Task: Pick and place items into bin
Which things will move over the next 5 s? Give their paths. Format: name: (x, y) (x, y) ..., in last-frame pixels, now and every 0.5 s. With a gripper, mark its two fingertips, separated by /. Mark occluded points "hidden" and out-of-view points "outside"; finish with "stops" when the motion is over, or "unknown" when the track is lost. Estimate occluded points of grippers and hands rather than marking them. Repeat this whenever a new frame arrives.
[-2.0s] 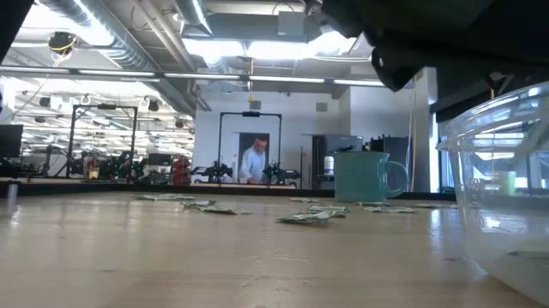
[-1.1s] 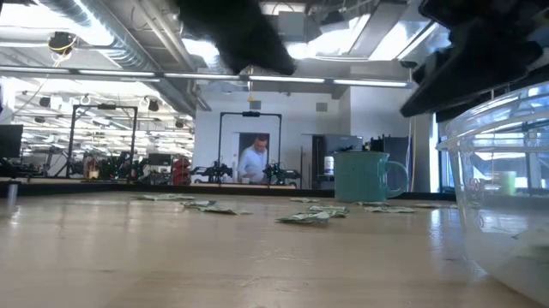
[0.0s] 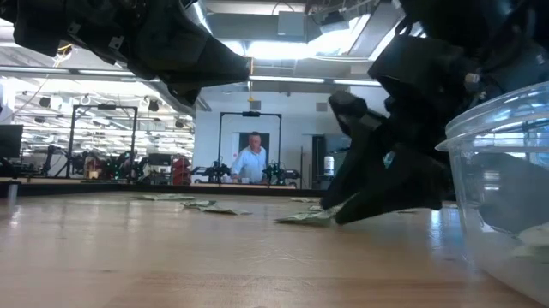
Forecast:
green and white sachet: (304, 218) (302, 217) (300, 216) (304, 214) (314, 195) (371, 58) (495, 105) (535, 207) (536, 227) stops
robot's right gripper: (329, 223)/(317, 209) (327, 221)/(316, 208) (319, 227)/(312, 221) (323, 231)/(322, 230) (323, 198)/(323, 198) (398, 54)/(398, 54) outside outside outside (429, 135)/(426, 136) (397, 177)/(394, 176)

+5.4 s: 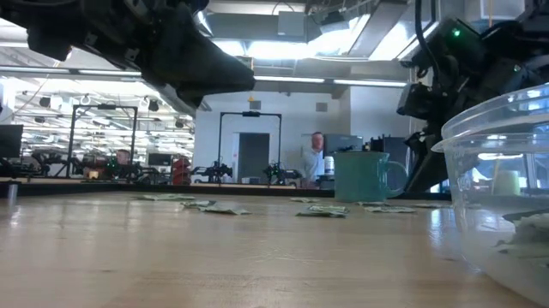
green and white sachet: (389, 210) (389, 210) (389, 210) (389, 210) (389, 210) (389, 210) (387, 208) (377, 194) (446, 35) (503, 80) (527, 121)
robot's left gripper: (254, 84)/(252, 79) (260, 91)/(259, 86) (265, 95)/(264, 90) (268, 99)/(267, 95) (267, 103)/(266, 99) stops
robot's right gripper: (404, 194)/(400, 193) (403, 195)/(399, 195) (396, 192)/(393, 191) (398, 192)/(392, 190) (399, 193)/(393, 191) (403, 213)/(397, 210) (402, 218)/(400, 217) (389, 191)/(388, 191) (472, 49)/(467, 53) outside outside

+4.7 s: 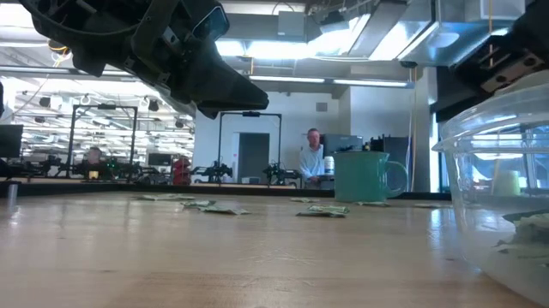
green and white sachet: (526, 98) (527, 138) (528, 180) (528, 222) stops
green and white sachet: (321, 214) (321, 214) (321, 214) (321, 214) (321, 214) (322, 210) (334, 146) (355, 70) hidden hidden hidden
robot's left gripper: (266, 103)/(265, 100) (266, 104)/(265, 100) (266, 104)/(265, 100) (283, 99)/(281, 95) (314, 181)/(314, 181) (301, 214)/(301, 216) (301, 189)/(301, 189) (369, 33)/(369, 33) outside outside (514, 95)/(530, 87)
robot's right gripper: outside outside outside (521, 66)/(496, 81) (502, 94)/(482, 106) (502, 96)/(482, 108) (503, 97)/(482, 108) (488, 106)/(469, 114) (477, 107)/(460, 115) stops

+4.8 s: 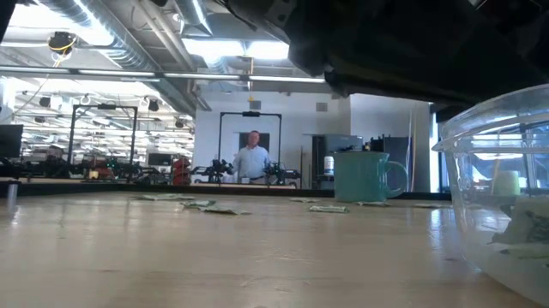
green and white sachet: (224, 210) (224, 210) (224, 210) (224, 210) (223, 210) (225, 209) (313, 101) (441, 39) (531, 110) (535, 167) (536, 174)
robot's left gripper: (511, 94)/(520, 91) (388, 83)/(392, 76) (247, 158)/(246, 159) (239, 194)/(238, 195) (228, 212)/(226, 213) (229, 212)/(229, 212) (320, 105)/(320, 105) outside outside (516, 88)/(526, 78) (365, 48)/(363, 40)
robot's right gripper: (476, 107)/(460, 116) (476, 106)/(461, 116) (478, 109)/(463, 119) (480, 111)/(464, 120) (483, 121)/(467, 129) (483, 120)/(467, 129) (484, 124)/(468, 131) (470, 126)/(456, 132) (471, 127)/(457, 133) (472, 127)/(459, 134) (484, 131)/(469, 138)

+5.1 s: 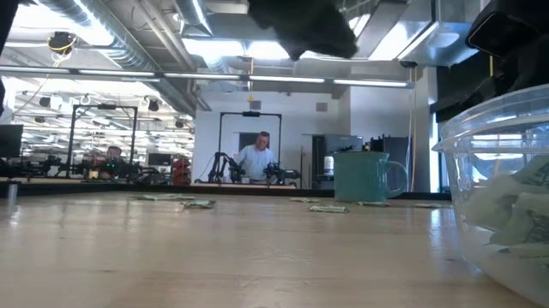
green and white sachet: hidden hidden hidden hidden hidden hidden hidden hidden (428, 130) (469, 116) (509, 102)
robot's left gripper: (349, 53)/(348, 45) (275, 55)/(272, 49) (245, 92)/(244, 88) (245, 95)/(245, 93) (243, 102)/(242, 100) (242, 103)/(242, 101) (241, 106)/(240, 104) (241, 106)/(240, 104) (241, 105)/(240, 104) (241, 106)/(240, 105) (237, 115)/(236, 113)
robot's right gripper: (481, 133)/(467, 140) (429, 174)/(430, 176) (442, 178)/(447, 178) (450, 186)/(456, 186) (456, 198)/(462, 197) (455, 211)/(460, 209) (458, 210)/(460, 209) (461, 199)/(461, 199) (415, 101)/(415, 101) (478, 57)/(478, 57) outside

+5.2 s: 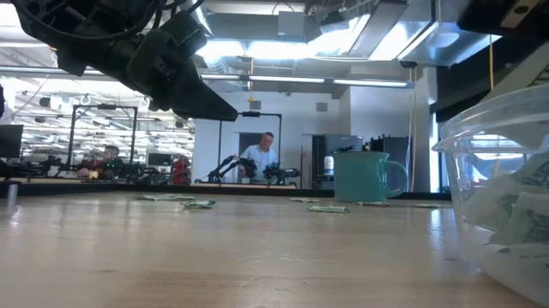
green and white sachet: (500, 200) (499, 202) (499, 203) (498, 204) (498, 204) (498, 204) (498, 204) (498, 204) (496, 203) (486, 200) (492, 200)
green and white sachet: (536, 174) (536, 176) (536, 178) (536, 179) (536, 179) (536, 179) (536, 179) (536, 179) (534, 181) (527, 190) (532, 187)
green and white sachet: (526, 97) (524, 123) (523, 150) (522, 161) (522, 161) (522, 161) (522, 161) (522, 161) (519, 165) (507, 180) (510, 179)
green and white sachet: (199, 204) (199, 204) (199, 204) (199, 204) (200, 204) (214, 199) hidden hidden hidden hidden (532, 163)
robot's left gripper: (236, 116)/(235, 114) (236, 116)/(235, 114) (219, 133)/(215, 131) (198, 167)/(193, 169) (201, 198)/(197, 201) (201, 215)/(200, 215) (234, 128)/(234, 128) outside outside outside (385, 59)/(382, 45)
robot's right gripper: outside outside (504, 41)/(490, 52) (410, 95)/(405, 103) (409, 103)/(404, 109) (409, 103)/(404, 109) (416, 131)/(410, 135) (408, 152)/(404, 155) (411, 146)/(406, 149) (422, 144)/(416, 148) (422, 143)/(416, 148)

